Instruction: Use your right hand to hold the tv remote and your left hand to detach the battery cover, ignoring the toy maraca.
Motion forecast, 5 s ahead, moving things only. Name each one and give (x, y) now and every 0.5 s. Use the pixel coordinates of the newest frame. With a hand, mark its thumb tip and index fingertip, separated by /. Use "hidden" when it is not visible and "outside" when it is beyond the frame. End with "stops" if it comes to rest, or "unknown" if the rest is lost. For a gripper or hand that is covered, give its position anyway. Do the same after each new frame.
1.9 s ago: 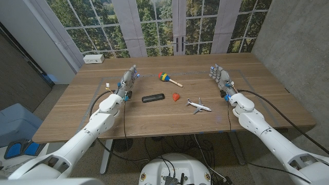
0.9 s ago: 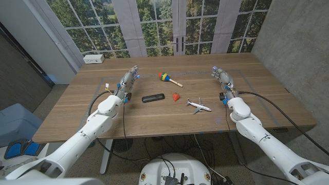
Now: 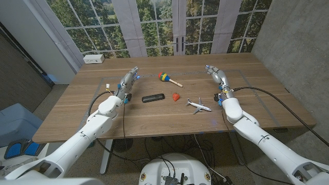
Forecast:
right robot hand: (208, 72)/(207, 66) (203, 70)/(202, 65) (197, 71)/(196, 66) (193, 72)/(192, 67) (189, 74)/(188, 68) (187, 77)/(186, 70) (183, 79)/(182, 72) (179, 81)/(179, 74) (175, 83)/(174, 76) (171, 86)/(170, 78) (168, 88)/(168, 80)

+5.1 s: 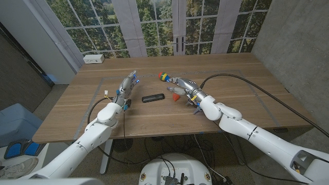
right robot hand: (167, 88)/(167, 81) (165, 89)/(164, 82) (162, 91)/(162, 83) (160, 94)/(159, 85) (158, 96)/(158, 88) (157, 97)/(156, 90) (157, 99)/(157, 92) stops

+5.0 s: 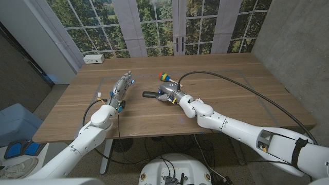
black tv remote: (154, 95) (156, 96) (157, 88) (158, 82) (159, 80) (158, 79) (157, 79) (157, 79) stops
black battery cover: (148, 94) (150, 94) (152, 86) (153, 80) (153, 77) (153, 77) (152, 76) (151, 76) stops
left robot hand: (131, 76)/(130, 71) (132, 75)/(132, 71) (133, 75)/(133, 71) (134, 75)/(134, 71) (137, 75)/(138, 72) (140, 77)/(141, 73) (142, 79)/(146, 75) (145, 81)/(148, 75) stops
right robot hand: (157, 98)/(159, 92) (159, 98)/(161, 92) (160, 91)/(163, 85) (161, 86)/(165, 79) (162, 84)/(166, 77) (162, 84)/(166, 77) (161, 84)/(164, 76) stops

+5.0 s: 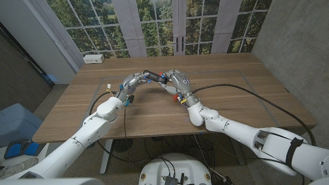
black tv remote: (155, 77) (156, 76) (158, 75) (158, 74) (158, 73) (159, 72) (162, 72) (167, 72) (172, 71) (178, 71) (184, 73)
black battery cover: (149, 75) (147, 71) (136, 68) (132, 66) (130, 65) (128, 65) (128, 66) (129, 69) (131, 72) (133, 76) (134, 79)
left robot hand: (147, 81)/(148, 74) (147, 79)/(147, 70) (139, 74)/(135, 66) (134, 72)/(131, 64) (130, 70)/(129, 63) (127, 68)/(127, 63) (127, 67)/(125, 63) (129, 68)/(126, 66) (131, 71)/(128, 69) (134, 74)/(129, 71) (135, 77)/(131, 74)
right robot hand: (159, 83)/(162, 75) (159, 81)/(162, 74) (161, 80)/(165, 73) (162, 79)/(166, 72) (161, 79)/(166, 72) (162, 78)/(166, 71) (165, 77)/(169, 71) (169, 77)/(174, 70) (175, 76)/(180, 70) (180, 76)/(185, 71) (185, 77)/(191, 73)

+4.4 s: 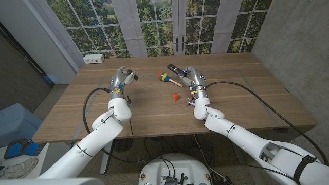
black tv remote: (177, 71) (183, 72) (189, 74) (193, 77) (196, 80) stops
black battery cover: (133, 75) (134, 78) (135, 81) (136, 84) (136, 85) (136, 87) (141, 91) stops
left robot hand: (134, 73)/(129, 71) (135, 76)/(131, 73) (136, 79)/(132, 76) (138, 81)/(133, 78) (138, 82)/(134, 80) (139, 86)/(135, 82) (142, 89)/(137, 87) (143, 90)/(137, 86) (145, 86)/(135, 79) (145, 81)/(134, 73) (144, 76)/(135, 70)
right robot hand: (179, 76)/(184, 70) (184, 77)/(190, 72) (189, 78)/(195, 74) (193, 80)/(199, 76) (195, 83)/(201, 79) (196, 84)/(202, 80) (196, 84)/(202, 80) (196, 84)/(202, 80) (194, 82)/(203, 77) (193, 78)/(203, 74) (195, 75)/(203, 71)

